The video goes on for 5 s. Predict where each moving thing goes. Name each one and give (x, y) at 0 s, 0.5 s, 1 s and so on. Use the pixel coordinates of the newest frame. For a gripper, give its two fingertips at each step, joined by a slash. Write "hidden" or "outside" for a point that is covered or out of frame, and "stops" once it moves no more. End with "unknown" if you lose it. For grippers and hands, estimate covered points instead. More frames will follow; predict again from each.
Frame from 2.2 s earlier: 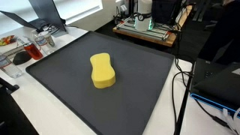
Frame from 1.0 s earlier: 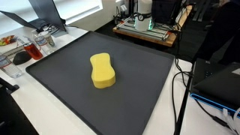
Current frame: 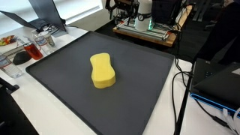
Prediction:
gripper: (111, 19)/(127, 24) (118, 24)/(135, 29) (124, 25)/(143, 30) (124, 30)/(145, 35) (115, 33)/(136, 42) (114, 35)/(136, 43) (119, 45)/(140, 58) (115, 54)/(127, 72) (104, 56)/(111, 74) (82, 57)/(86, 73) (72, 54)/(77, 65)

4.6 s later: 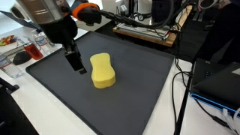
gripper: (79, 57)/(83, 72) (69, 54)/(76, 64) (66, 55)/(77, 60) (66, 55)/(78, 60) (65, 56)/(78, 57) (66, 60)/(78, 58) (69, 60)/(80, 58) (74, 58)/(82, 57) (79, 52)/(83, 53) (91, 44)/(94, 44) (103, 38)/(106, 37)

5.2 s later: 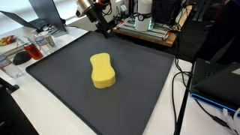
yellow sponge: (103, 70) (103, 70) (103, 70) (103, 70) (103, 71) (102, 71) (102, 71) (101, 69) (101, 54) (100, 37) (98, 26)
gripper: (108, 38)/(111, 38) (111, 38)/(115, 38) (107, 43)/(110, 44) (105, 50)/(106, 53) (101, 56)/(102, 59) (101, 59)/(101, 63) (101, 61)/(101, 64) (99, 60)/(100, 61) (96, 44)/(97, 45) (95, 25)/(95, 26) (93, 12)/(94, 14)

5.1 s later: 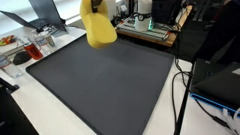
yellow sponge: (98, 23) (97, 29) (96, 35) (95, 41) (93, 48) stops
gripper: (92, 10)/(94, 12) (92, 1)/(94, 3) outside/(96, 3) outside/(99, 4) outside/(99, 5) (94, 12)/(105, 24) (97, 26)/(108, 36) (90, 30)/(99, 38) (84, 33)/(87, 43) (80, 33)/(77, 44) (78, 31)/(73, 42)

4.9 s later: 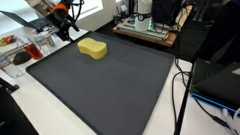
gripper: (78, 31)/(74, 42) (77, 29)/(72, 40) (75, 28)/(69, 37) (73, 29)/(67, 36) (76, 33)/(72, 39) (79, 33)/(76, 36) (81, 31)/(78, 32) (84, 30)/(82, 30) (90, 29)/(89, 29) (94, 25)/(94, 26) (97, 21)/(99, 25)

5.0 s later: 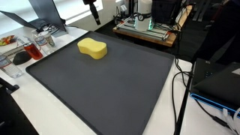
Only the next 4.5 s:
yellow sponge: (93, 48) (93, 48) (93, 48) (93, 48) (93, 48) (92, 49) (90, 49) (89, 48) (82, 35) (75, 23)
gripper: (97, 21)/(99, 25) (100, 19)/(102, 24) (99, 20)/(101, 25) (96, 27)/(96, 31) (96, 37)/(94, 41) (97, 42)/(94, 46) (97, 46)/(94, 49) (93, 47)/(92, 48) (88, 42)/(88, 42) (80, 27)/(80, 27)

